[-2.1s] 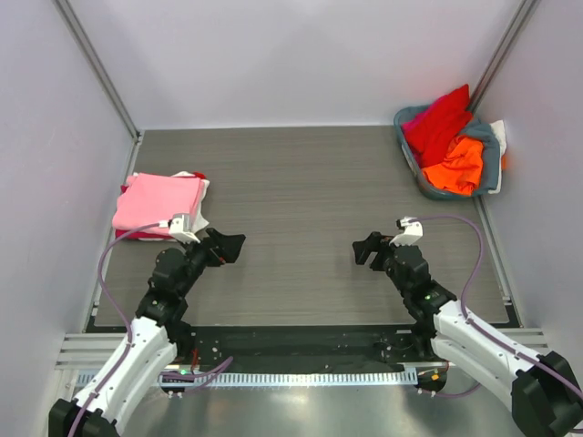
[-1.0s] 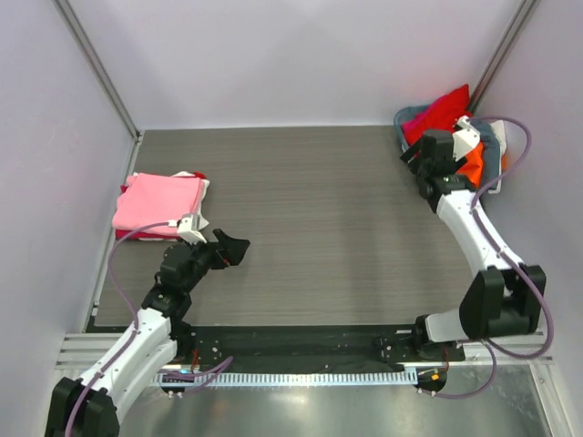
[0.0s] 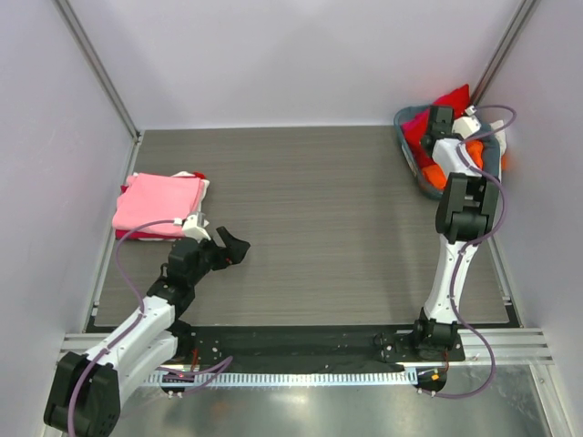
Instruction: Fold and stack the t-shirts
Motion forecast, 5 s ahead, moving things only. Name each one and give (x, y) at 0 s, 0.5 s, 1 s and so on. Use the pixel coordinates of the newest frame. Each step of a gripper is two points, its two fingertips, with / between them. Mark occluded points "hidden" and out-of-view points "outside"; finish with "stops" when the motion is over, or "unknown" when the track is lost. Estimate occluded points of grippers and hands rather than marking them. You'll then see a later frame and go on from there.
red t-shirt: (439, 126) (407, 133) (337, 149) (302, 237) (302, 242) stops
robot's left gripper: (227, 248)/(247, 243) (226, 247)/(247, 242) (226, 248)/(247, 242) (225, 249)/(247, 244) (221, 245)/(244, 239) (224, 258)/(245, 249) (228, 276)/(242, 267) (231, 282)/(247, 272) (237, 281)/(253, 273) (250, 267)/(250, 267) (236, 261)/(252, 254)
robot's right gripper: (430, 148)/(430, 148) (435, 66)/(435, 66) (395, 5)/(395, 6) (389, 219)/(405, 238) (374, 219)/(401, 234) (376, 222)/(393, 231) (380, 229)/(389, 234) (374, 228)/(384, 234) (380, 235)/(380, 235) (381, 233)/(381, 233) (387, 229)/(387, 229)

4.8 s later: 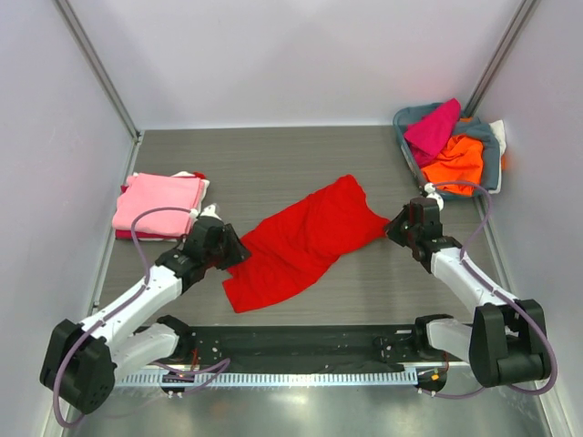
red t-shirt: (304, 243) (304, 243) (305, 231) (314, 246) (321, 259) (321, 258) (320, 258) (317, 243) (311, 209) stops
robot's left gripper: (242, 256)/(250, 253) (237, 266)/(250, 261) (236, 228)/(236, 228) (190, 218)/(190, 218) (208, 218)/(208, 218) (217, 198)/(229, 189) (228, 239)/(238, 232) (237, 246)/(245, 240) (243, 193)/(248, 188) (224, 218)/(232, 212) (209, 240)/(218, 232)
robot's right gripper: (386, 228)/(386, 228) (387, 230)/(387, 230) (393, 223)/(393, 223) (437, 197)/(437, 197) (424, 188)/(431, 192) (394, 208)/(410, 219) (377, 242)/(377, 242) (368, 233)/(368, 233) (358, 194)/(359, 194) (376, 210)/(382, 214) (385, 225)/(395, 231)

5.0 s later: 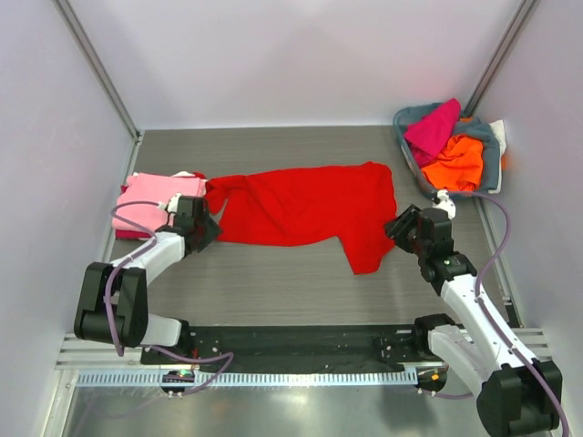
robot's left gripper: (208, 240)/(218, 231) (220, 231)/(221, 231) (214, 232)/(214, 232) (209, 235)/(209, 235) (208, 234)/(208, 234) (207, 233)/(207, 233) (205, 229)/(205, 229) (204, 224)/(204, 224) (202, 225)/(202, 225) (202, 230)/(202, 230) (204, 232)/(204, 232)
robot's right gripper: (386, 225)/(395, 232) (386, 231)/(396, 238) (394, 244)/(407, 254) (390, 242)/(400, 251) (398, 242)/(398, 242) (376, 212)/(385, 218) (387, 217)/(396, 223) (382, 254)/(388, 258) (377, 257)/(384, 262) (380, 256)/(380, 256) (373, 262)/(373, 262)

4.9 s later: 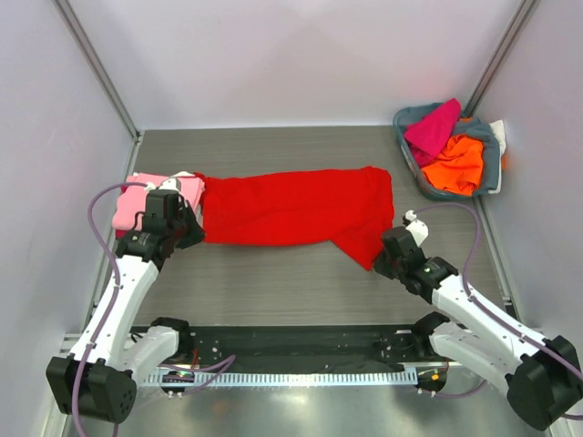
robot's right gripper: (375, 261)/(375, 261) (376, 256)/(376, 256) (354, 268)/(354, 268) (344, 264)/(345, 264) (368, 267)/(368, 267) (371, 274)/(372, 274) (371, 267)/(372, 267) (369, 266)/(369, 266) (387, 280)/(387, 280) (387, 275)/(400, 282) (378, 270)/(390, 276)

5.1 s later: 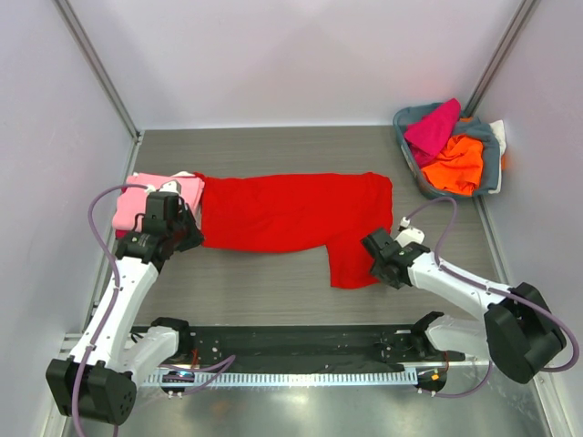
red t-shirt: (304, 218) (304, 218) (303, 217) (316, 213) (355, 209) (339, 254) (300, 216) (304, 144) (311, 145) (309, 183) (308, 202)
robot's left gripper: (202, 236)/(202, 236) (202, 236)/(202, 236) (202, 236)/(202, 236) (204, 233)/(204, 233) (170, 184)/(170, 184) (170, 160)/(170, 160) (211, 137)/(211, 137) (178, 48)/(178, 48) (207, 179)/(207, 179) (211, 237)/(211, 237) (211, 253)/(211, 253)
robot's right gripper: (379, 273)/(390, 279) (380, 272)/(382, 273) (385, 270)/(385, 270) (399, 209)/(399, 209) (474, 147)/(474, 147) (528, 126)/(528, 126) (368, 110)/(368, 110) (444, 19)/(444, 19) (413, 156)/(413, 156) (419, 222)/(419, 222) (412, 228)/(412, 228)

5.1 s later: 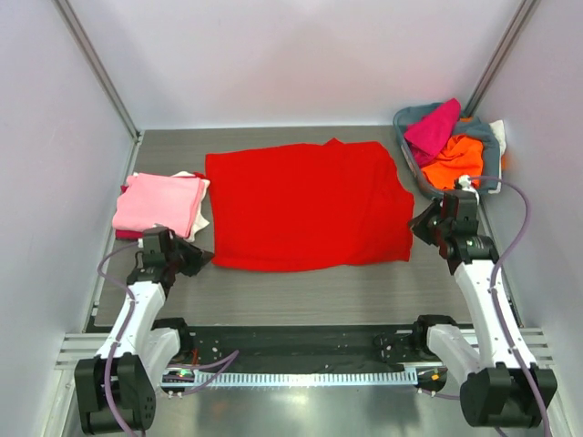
red t-shirt: (308, 206) (307, 198) (306, 194) (305, 192) stops
robot's left gripper: (212, 254)/(212, 254) (208, 245)/(208, 245) (205, 227)/(205, 227) (206, 224)/(206, 224) (206, 215)/(206, 215) (206, 215)/(206, 215) (206, 207)/(206, 207) (206, 211)/(209, 198) (204, 226)/(209, 213) (213, 251)/(217, 238) (212, 253)/(216, 242)
robot's right gripper: (411, 224)/(411, 224) (411, 186)/(411, 186) (407, 163)/(407, 163) (399, 155)/(399, 155) (399, 150)/(399, 150) (397, 149)/(397, 149) (395, 146)/(395, 146) (388, 144)/(402, 153) (395, 189)/(406, 197) (393, 219)/(401, 229) (398, 214)/(403, 223)

